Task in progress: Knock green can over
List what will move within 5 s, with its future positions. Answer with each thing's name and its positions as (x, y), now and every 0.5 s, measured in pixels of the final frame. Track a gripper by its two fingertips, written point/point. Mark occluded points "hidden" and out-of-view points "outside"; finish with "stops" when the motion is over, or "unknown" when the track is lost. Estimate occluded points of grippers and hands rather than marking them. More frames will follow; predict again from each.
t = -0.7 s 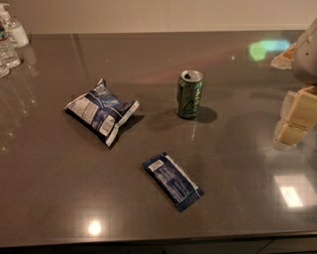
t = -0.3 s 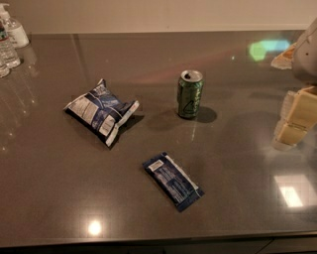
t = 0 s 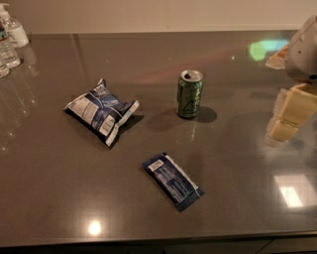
green soda can: (190, 94) (190, 94) (190, 94) (190, 94) (190, 94) (190, 94) (190, 94) (194, 90) (198, 88) (203, 91) (208, 99)
robot gripper: (272, 144)/(267, 64) (246, 136)/(249, 68) (224, 127)/(233, 69) (204, 119)/(218, 68) (191, 112)/(207, 66) (180, 106)/(196, 66) (175, 97)/(182, 75) (179, 91)/(185, 71) (182, 90)/(187, 70) (186, 95)/(188, 74) (192, 106)/(191, 82)

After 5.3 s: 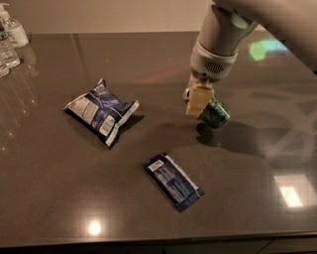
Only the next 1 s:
green soda can: (207, 107) (206, 113) (203, 118)
robot gripper: (192, 115)/(190, 90) (191, 122)/(189, 97) (189, 130)/(187, 103)

